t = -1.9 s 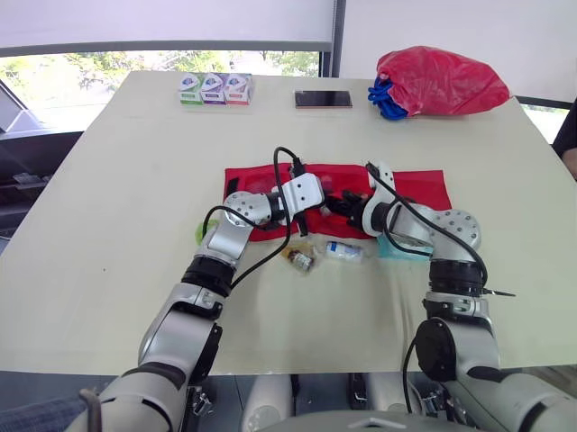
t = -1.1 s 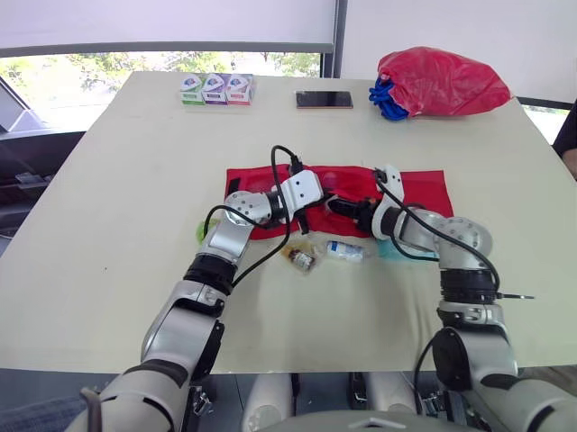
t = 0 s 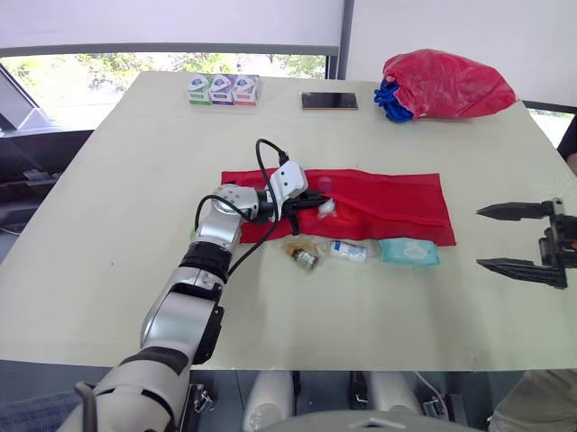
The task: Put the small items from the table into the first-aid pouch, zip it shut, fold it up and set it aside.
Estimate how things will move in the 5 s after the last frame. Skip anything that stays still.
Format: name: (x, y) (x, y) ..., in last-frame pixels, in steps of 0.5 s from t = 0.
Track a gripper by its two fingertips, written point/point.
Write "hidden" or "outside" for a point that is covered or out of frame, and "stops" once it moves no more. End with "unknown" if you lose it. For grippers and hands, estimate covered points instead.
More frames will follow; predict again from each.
small white bottle with purple-looking label: (326, 197) (326, 197) (329, 197) (329, 197) (330, 197) (327, 195) (324, 193) (322, 192) (318, 192) stops
white bandage roll with blue label: (349, 251) (349, 251) (349, 251) (350, 244) (349, 236) (345, 220) (340, 199) (337, 192) (335, 194) stops
right gripper: (476, 212)/(476, 261) (449, 224)/(445, 271) (371, 233)/(367, 277) (365, 237)/(362, 258) (357, 238)/(357, 243) (348, 220)/(348, 224) (342, 201)/(342, 206) (365, 195)/(363, 210) (407, 194)/(401, 227) (430, 196)/(423, 243) (382, 213)/(376, 259)

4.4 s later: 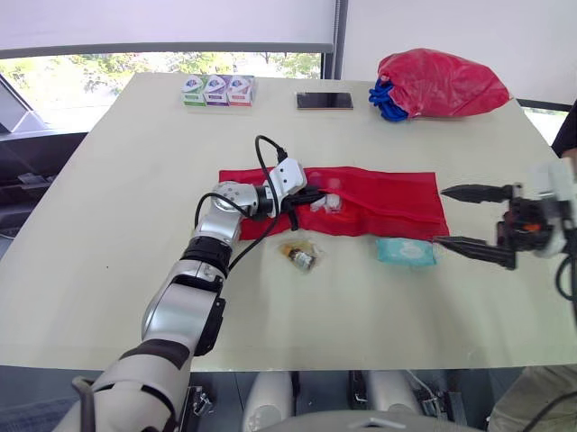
red first-aid pouch: (329, 203) (330, 203) (330, 203) (329, 203) (329, 203) (331, 203) (339, 206) (341, 207) (338, 207) (338, 206) (316, 208)
green plush ring zipper pull: hidden hidden hidden hidden hidden (210, 236) (221, 244) (225, 249) (224, 249) (224, 249) (201, 250)
small white bottle with purple-looking label: (316, 192) (316, 191) (316, 191) (315, 191) (314, 191) (316, 193) (328, 197) (329, 199) (327, 198) (327, 198) (304, 200)
white bandage roll with blue label: (334, 195) (333, 195) (333, 194) (332, 194) (331, 194) (332, 193) (341, 196) (343, 196) (340, 195) (340, 195) (318, 198)
brown bottle in clear wrapper: (299, 257) (301, 256) (303, 256) (318, 243) (333, 231) (352, 219) (355, 210) (355, 210) (356, 208) (355, 203) (334, 203)
left gripper: (326, 193)/(326, 195) (326, 192)/(326, 195) (326, 192)/(326, 194) (325, 193)/(325, 196) (324, 195)/(324, 198) (326, 197)/(326, 200) (342, 204)/(342, 207) (345, 206)/(345, 209) (343, 205)/(343, 208) (343, 205)/(343, 208) (313, 209)/(313, 212)
right gripper: (440, 193)/(432, 239) (392, 210)/(385, 256) (343, 227)/(339, 272) (347, 226)/(342, 258) (350, 225)/(345, 245) (362, 224)/(355, 233) (359, 206)/(353, 211) (355, 211)/(350, 215) (360, 227)/(357, 230) (333, 211)/(329, 215) (395, 223)/(385, 238)

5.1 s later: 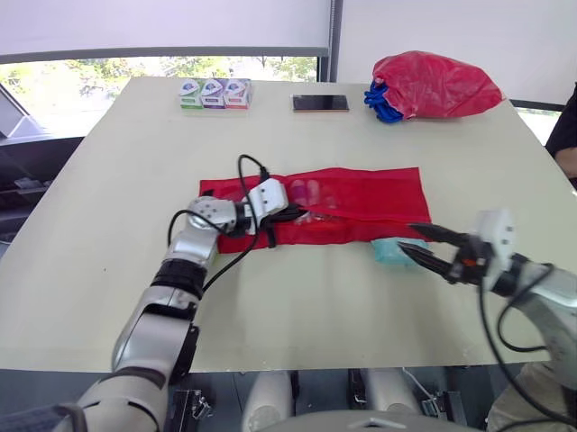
red first-aid pouch: (311, 209) (276, 208) (278, 207) (280, 207) (280, 207) (280, 206) (282, 205) (285, 204) (290, 206) (297, 209) (305, 213)
green plush ring zipper pull: (197, 250) (158, 255) (156, 247) (157, 246) (157, 246) (156, 246) (158, 247) (160, 248) (163, 247) (168, 249) (172, 251)
small white bottle with purple-looking label: (299, 201) (262, 200) (263, 196) (266, 196) (268, 195) (268, 195) (269, 194) (271, 193) (276, 195) (284, 198) (293, 201)
white bandage roll with blue label: (314, 198) (278, 197) (279, 194) (281, 194) (282, 193) (282, 193) (284, 193) (287, 193) (291, 194) (300, 197) (308, 201)
brown bottle in clear wrapper: (330, 203) (294, 204) (295, 203) hidden hidden hidden hidden hidden hidden hidden hidden
light blue wipes packet: (400, 251) (400, 251) (408, 253) (408, 253) (408, 253) (408, 253) (408, 253) (408, 253) (405, 247) (400, 229) (395, 212)
left gripper: (307, 210)/(307, 212) (268, 208)/(268, 211) (266, 183)/(275, 214) (322, 186)/(330, 220) (347, 188)/(355, 221) (353, 197)/(356, 211) (360, 201)/(360, 203) (365, 200)/(365, 203) (370, 201)/(370, 204) (380, 203)/(380, 206) (389, 205)/(389, 208)
right gripper: (408, 225)/(397, 242) (484, 222)/(462, 259) (477, 214)/(453, 255) (469, 207)/(442, 246) (467, 205)/(438, 243) (455, 206)/(427, 244) (434, 219)/(419, 257) (424, 238)/(420, 266) (424, 242)/(419, 255) (412, 233)/(407, 243) (400, 224)/(396, 232)

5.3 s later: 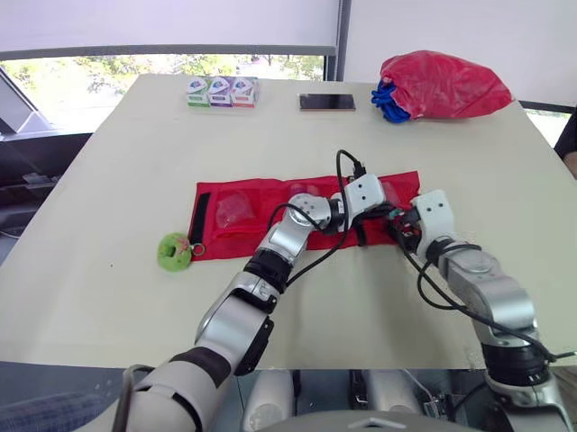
red first-aid pouch: (309, 215) (307, 215) (305, 215) (352, 226) (379, 232) (380, 232) (383, 232) (387, 233) (389, 232) (390, 231) (400, 230)
green plush ring zipper pull: (175, 252) (171, 254) (167, 256) (214, 262) (242, 267) (243, 267) (246, 266) (249, 265) (253, 262) (257, 260) (270, 257)
small white bottle with purple-looking label: (298, 203) (298, 204) (297, 205) (337, 213) (359, 218) (360, 218) (363, 218) (366, 219) (368, 217) (370, 216) (380, 215)
white bandage roll with blue label: (314, 203) (313, 203) (312, 204) (352, 213) (375, 217) (375, 217) (378, 218) (382, 219) (384, 218) (386, 217) (396, 216)
brown bottle in clear wrapper: hidden hidden (330, 212) (371, 220) (393, 225) (393, 225) (396, 226) (400, 227) hidden hidden hidden
light blue wipes packet: (391, 202) (385, 200) (380, 198) (427, 210) (455, 217) (456, 218) (461, 219) (465, 221) (467, 221) (468, 221) (477, 221)
left gripper: (395, 206)/(395, 209) (367, 210)/(370, 232) (339, 213)/(344, 255) (297, 212)/(306, 256) (266, 210)/(278, 254) (264, 211)/(275, 245) (271, 213)/(277, 234) (278, 216)/(279, 223) (282, 217)/(282, 222) (286, 219)/(286, 223) (298, 219)/(298, 223)
right gripper: (393, 219)/(389, 225) (415, 223)/(400, 231) (436, 228)/(412, 238) (472, 242)/(462, 249) (511, 246)/(496, 258) (503, 232)/(476, 258) (460, 217)/(437, 253) (417, 203)/(398, 248) (369, 210)/(355, 258) (319, 222)/(310, 271) (291, 236)/(287, 284)

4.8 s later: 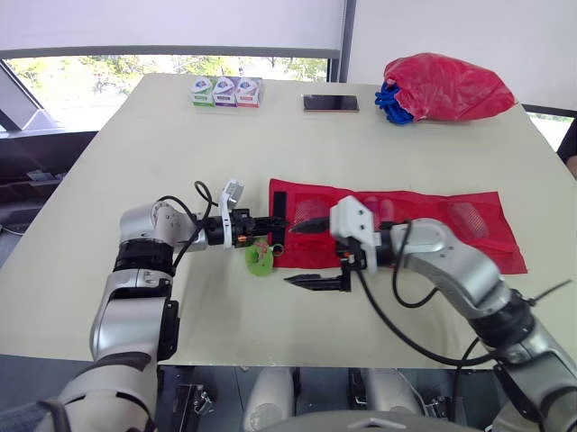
red first-aid pouch: (391, 230) (414, 230) (429, 229) (424, 228) (419, 227) (393, 228) (362, 229) (331, 230) (323, 233) (320, 236) (321, 239)
green plush ring zipper pull: (260, 258) (285, 256) (304, 252) (317, 248) (330, 245) (372, 240) (420, 234) (469, 229) (476, 235) (473, 244) (472, 250)
small white bottle with purple-looking label: (371, 215) (393, 214) (408, 214) (403, 213) (399, 212) (375, 213) (346, 215) (317, 217) (309, 220) (306, 223) (306, 224)
white bandage roll with blue label: (387, 216) (409, 215) (425, 215) (419, 214) (414, 213) (390, 214) (361, 215) (332, 217) (324, 219) (322, 222) (322, 224)
brown bottle in clear wrapper: hidden (428, 223) (444, 222) (438, 221) (433, 220) (409, 221) (379, 222) (350, 224) (342, 227) (339, 230) (339, 232)
light blue wipes packet: (469, 220) (490, 221) (506, 221) (500, 219) (494, 216) (470, 214) (442, 213) (413, 212) (406, 217) (405, 224) (406, 228)
left gripper: (288, 220)/(288, 224) (314, 218)/(314, 221) (331, 217)/(331, 220) (325, 217)/(325, 221) (319, 218)/(319, 221) (293, 223)/(293, 227) (261, 230)/(261, 233) (230, 237)/(230, 240) (215, 235)/(221, 241) (205, 231)/(219, 241) (213, 226)/(228, 244)
right gripper: (289, 229)/(283, 279) (294, 246)/(293, 293) (301, 245)/(300, 289) (318, 247)/(315, 275) (334, 249)/(331, 260) (375, 244)/(372, 251) (423, 236)/(421, 242) (471, 229)/(469, 234) (495, 237)/(484, 243) (512, 249)/(490, 256) (516, 260)/(487, 267)

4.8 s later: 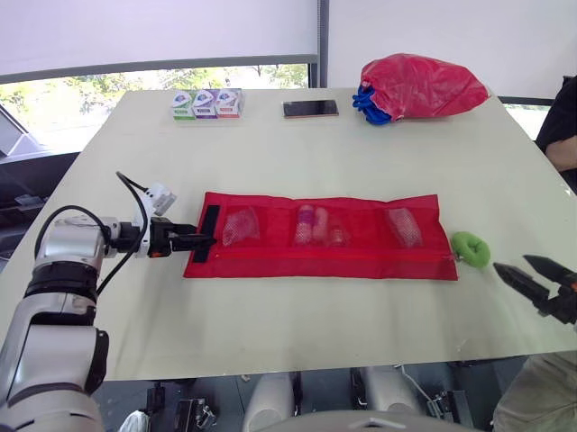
red first-aid pouch: (319, 239) (324, 239) (328, 239) (324, 237) (337, 236) (357, 230) (353, 228) (335, 231) (334, 230) (335, 230) (339, 229)
green plush ring zipper pull: (471, 249) (475, 252) (479, 254) (473, 256) (480, 257) (480, 225) (435, 200) (376, 214) (374, 215) (375, 215) (380, 215)
small white bottle with purple-looking label: (305, 224) (308, 223) (311, 223) (307, 221) (320, 220) (342, 219) (352, 217) (347, 216) (347, 216) (349, 216) (352, 216)
white bandage roll with blue label: (320, 224) (324, 224) (328, 223) (323, 222) (335, 221) (357, 219) (370, 216) hidden hidden hidden hidden
brown bottle in clear wrapper: (337, 232) (341, 232) (345, 232) (341, 231) (352, 231) (375, 227) (389, 222) hidden hidden hidden hidden
light blue wipes packet: (404, 228) (408, 229) (413, 230) (408, 229) (420, 228) (432, 214) (433, 202) hidden hidden hidden hidden
left gripper: (198, 229)/(217, 240) (234, 221)/(244, 249) (270, 214)/(271, 258) (290, 208)/(288, 259) (298, 201)/(298, 253) (303, 193)/(305, 246) (305, 189)/(307, 242) (294, 193)/(302, 242) (261, 214)/(278, 244) (226, 242)/(244, 249) (252, 230)/(245, 247)
right gripper: (523, 256)/(493, 264) (504, 266)/(477, 271) (486, 277)/(460, 279) (451, 268)/(437, 270) (455, 260)/(450, 262) (468, 236)/(465, 240) (426, 222)/(422, 229) (370, 227)/(361, 247) (381, 208)/(366, 245) (389, 190)/(376, 238) (382, 189)/(371, 238)

